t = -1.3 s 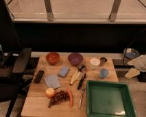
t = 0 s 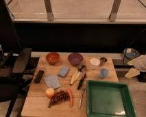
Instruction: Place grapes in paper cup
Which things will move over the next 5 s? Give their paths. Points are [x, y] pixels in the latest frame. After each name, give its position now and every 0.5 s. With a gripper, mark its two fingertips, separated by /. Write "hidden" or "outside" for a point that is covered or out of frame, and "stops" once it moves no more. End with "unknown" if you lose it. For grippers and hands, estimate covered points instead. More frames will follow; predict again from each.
robot's right gripper: [126, 77]/[128, 64] [126, 77]/[128, 64] [125, 76]/[126, 63] [113, 76]/[110, 61] [101, 84]/[93, 69] [101, 84]/[93, 69] [92, 87]/[84, 73] [76, 91]/[68, 78] [65, 99]/[56, 87] [66, 101]/[58, 90] [65, 103]/[58, 91]

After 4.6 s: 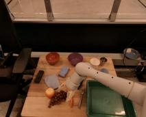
bunch of dark red grapes: [59, 98] [59, 98] [59, 98] [64, 94] [71, 82] [79, 66] [87, 57] [91, 54] [96, 54] [98, 57] [99, 59]
orange-red chili pepper: [70, 97] [70, 97] [71, 98] [74, 97] stops
robot's right gripper: [66, 102]/[59, 90] [64, 103]/[57, 91] [62, 100]/[59, 95] [64, 94]/[63, 93] [69, 82]/[69, 81] [76, 65]/[76, 64] [88, 53]/[88, 52] [89, 53]/[89, 52] [95, 52]/[95, 51] [97, 54]/[97, 53] [97, 58]/[96, 55]

